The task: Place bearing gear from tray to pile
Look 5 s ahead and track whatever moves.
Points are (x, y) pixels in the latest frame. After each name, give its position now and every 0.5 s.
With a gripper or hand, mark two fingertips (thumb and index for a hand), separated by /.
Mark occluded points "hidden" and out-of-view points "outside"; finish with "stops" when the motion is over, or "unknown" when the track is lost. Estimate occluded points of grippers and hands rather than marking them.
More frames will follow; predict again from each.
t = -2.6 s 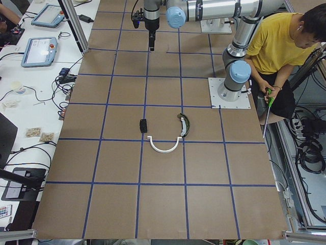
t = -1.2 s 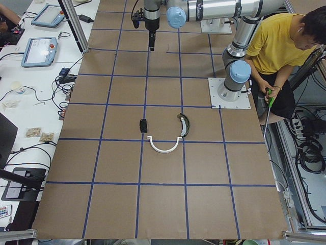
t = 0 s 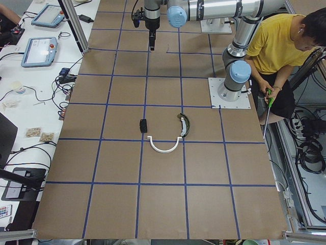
robot's left gripper: (153, 51)/(153, 41) (152, 51)/(153, 41) (152, 51)/(153, 41) (152, 51)/(153, 41) (152, 51)/(153, 41) (153, 53)/(153, 43) (153, 53)/(154, 44) (153, 55)/(155, 46) (156, 59)/(159, 51) (157, 62)/(160, 55) (158, 63)/(160, 56)
robot's right gripper: outside outside (154, 1)/outside (152, 27)/(151, 26) (157, 48)/(157, 47) (150, 38)/(150, 32) (152, 0)/outside outside outside outside outside

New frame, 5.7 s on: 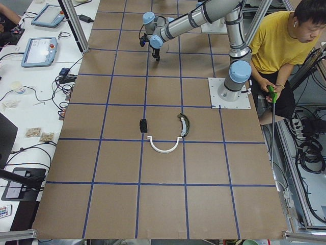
small black bearing gear: (158, 59) (148, 61) (145, 79) (146, 105) (150, 117) (155, 128) (157, 129) (160, 130) stops
small black bearing gear: hidden hidden hidden (160, 16) (164, 32) (167, 48) (165, 52) (164, 55) stops
hand on the left: (275, 86)/(269, 92) (274, 86)/(268, 93) (273, 88)/(267, 95) (272, 91)/(266, 98) (270, 92)/(266, 100) (269, 93)/(265, 100) (264, 86)/(261, 93) (260, 80)/(257, 87) stops
hand on the right: (273, 94)/(270, 102) (272, 99)/(272, 106) (271, 101)/(271, 108) (269, 102)/(269, 108) (268, 102)/(269, 109) (267, 102)/(268, 108) (263, 91)/(264, 98) (261, 83)/(261, 89) stops
robot's left gripper: (158, 61)/(159, 59) (149, 60)/(150, 58) (141, 79)/(142, 76) (149, 106)/(150, 103) (157, 123)/(157, 120) (157, 129)/(158, 125) (160, 130)/(160, 126) (162, 131)/(162, 128) (163, 131)/(164, 125) (157, 126)/(157, 113) (140, 92)/(141, 80)
robot's right gripper: outside outside outside (161, 17)/(160, 16) (166, 36)/(166, 35) (167, 49)/(167, 48) (162, 51)/(161, 47) (151, 22)/(150, 15) outside outside outside

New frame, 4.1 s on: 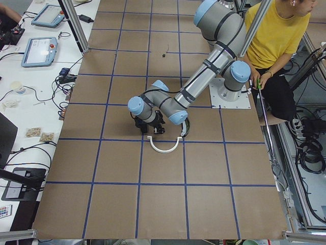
small black bearing gear: (164, 55) (164, 55) (164, 55) (164, 55) (164, 55) (164, 55) (164, 55) (164, 55) (156, 59) (149, 69) (152, 92)
hand on the left: (259, 80)/(256, 88) (259, 81)/(256, 89) (259, 81)/(256, 89) (260, 82)/(258, 89) (262, 82)/(259, 89) (263, 80)/(259, 87) (262, 77)/(258, 83) (262, 75)/(257, 79) (260, 72)/(255, 75) (258, 70)/(254, 73) outside
hand on the right: (260, 83)/(260, 89) (260, 84)/(260, 90) (259, 85)/(260, 91) (261, 85)/(262, 91) (263, 85)/(264, 91) (267, 80)/(268, 86) (272, 72)/(273, 77) (277, 64)/(278, 69) (279, 61)/(280, 65) (284, 55)/(285, 59) (301, 34)/(303, 39)
robot's left gripper: (164, 131)/(164, 124) (153, 121)/(153, 108) (140, 84)/(140, 73) (147, 62)/(148, 52) (158, 57)/(158, 48) (163, 59)/(163, 50) (164, 59)/(164, 52) (164, 57)/(164, 55) (160, 58)/(160, 55) (145, 70)/(145, 68) (146, 97)/(146, 94)

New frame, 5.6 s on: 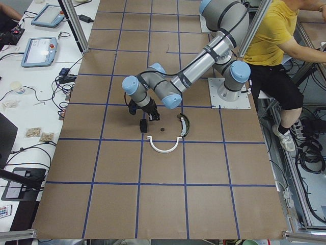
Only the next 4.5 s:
small black bearing gear: (156, 119) (157, 121) (158, 123) stops
hand on the left: outside outside outside (321, 74)/(321, 80) (318, 74)/(319, 79) (315, 74)/(316, 79) (313, 74)/(314, 79) (311, 73)/(312, 78) (311, 71)/(312, 77) (314, 68)/(314, 73)
robot's left gripper: (159, 119)/(158, 116) (163, 123)/(163, 120) (162, 126)/(161, 123) (161, 127)/(161, 124) (159, 128)/(159, 117) (145, 106)/(145, 94) (140, 70)/(142, 59) (148, 51)/(151, 41) (153, 49)/(155, 38) (154, 50)/(155, 40)

